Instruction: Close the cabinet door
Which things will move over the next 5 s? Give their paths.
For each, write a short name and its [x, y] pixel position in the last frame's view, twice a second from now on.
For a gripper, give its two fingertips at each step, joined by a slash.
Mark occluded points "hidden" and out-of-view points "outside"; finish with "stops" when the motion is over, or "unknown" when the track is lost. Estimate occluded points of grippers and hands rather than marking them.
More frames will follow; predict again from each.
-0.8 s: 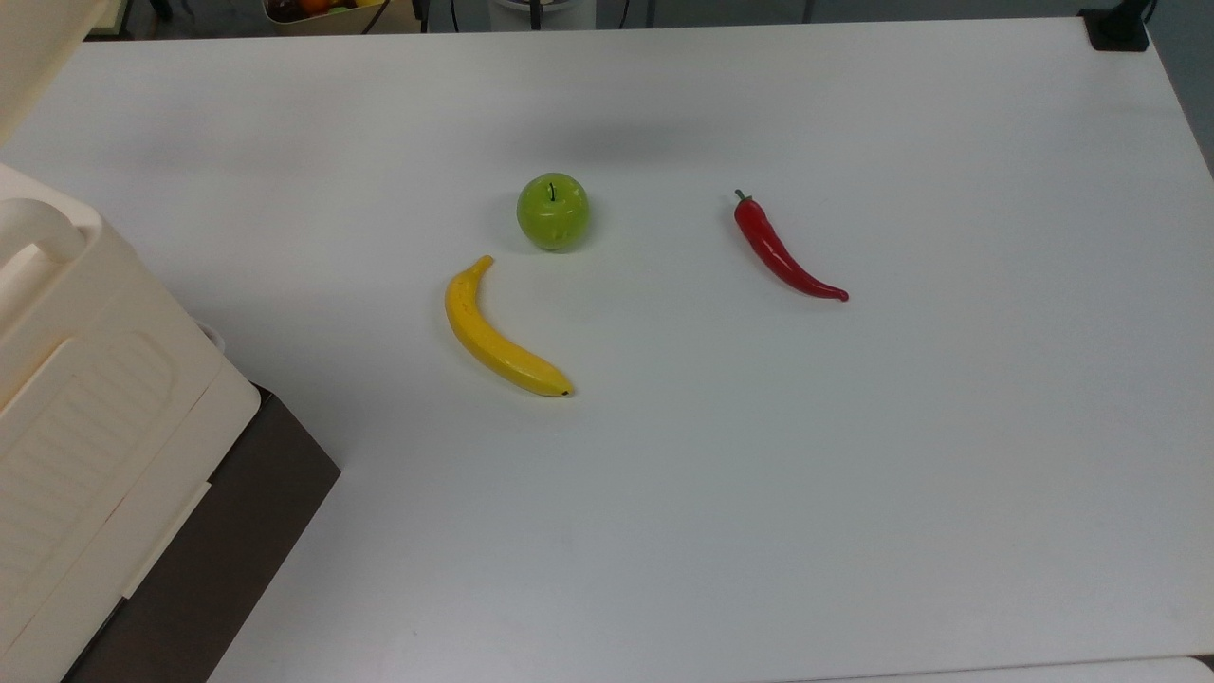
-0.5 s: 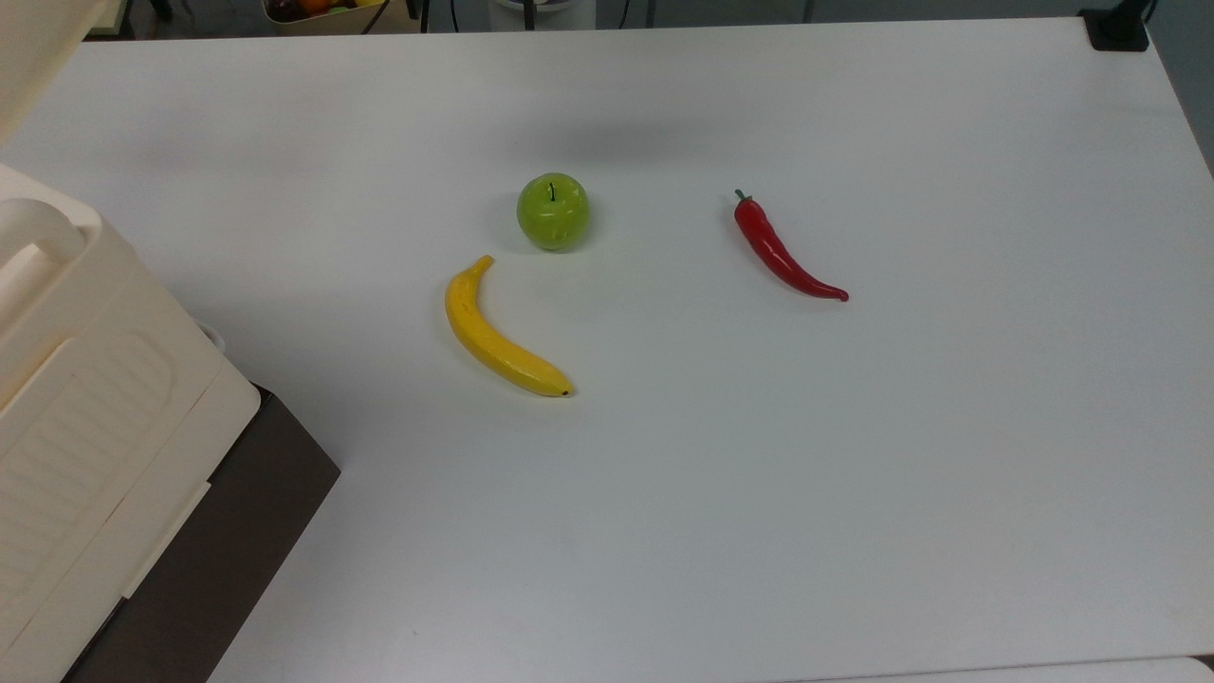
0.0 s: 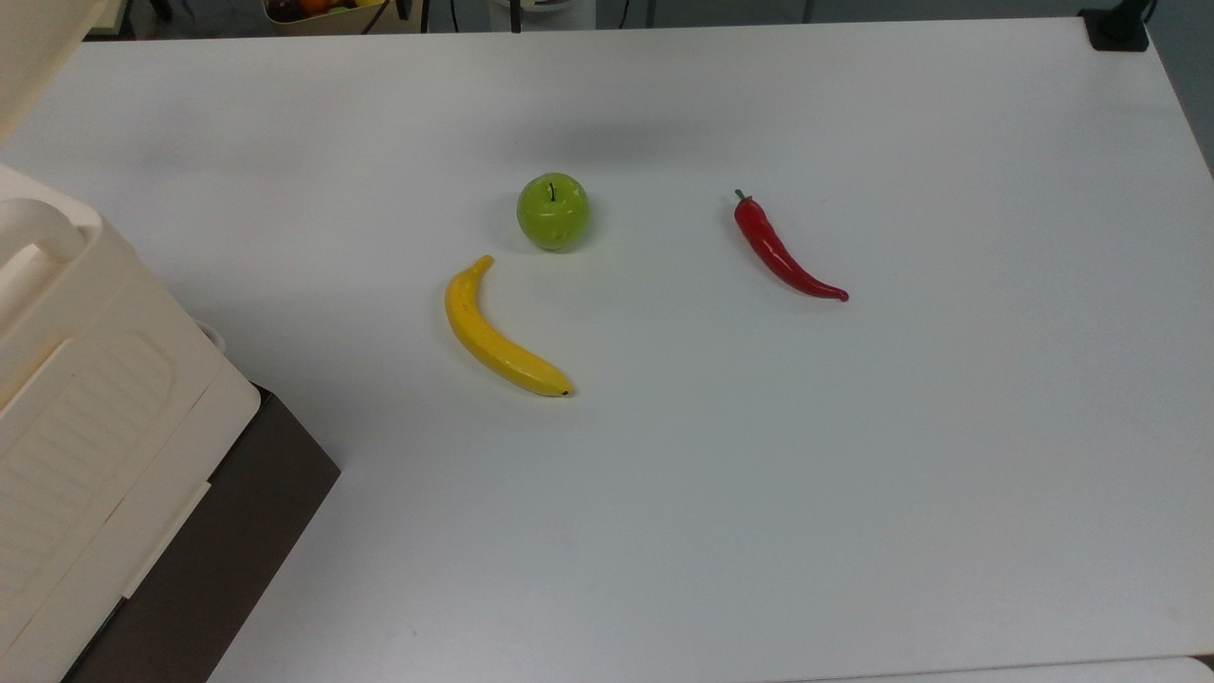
cream plastic cabinet door: [27, 42] [27, 42] [27, 42] [27, 42] [27, 42] [27, 42] [27, 42] [68, 52] hidden hidden hidden
gripper: [409, 13]/[513, 24] [440, 29]/[473, 33] [385, 14]/[386, 14] outside outside outside outside outside outside outside [58, 143]/[60, 145]

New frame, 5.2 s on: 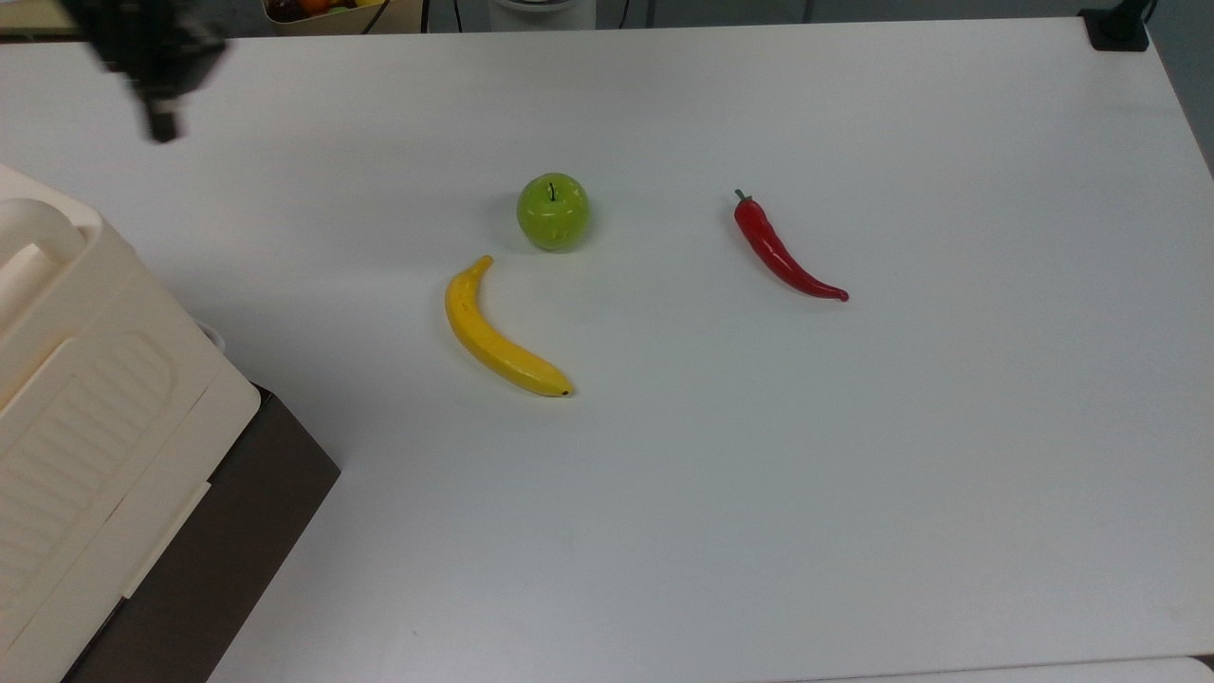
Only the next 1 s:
gripper: [154, 139]/[157, 140] [402, 39]/[405, 39] outside

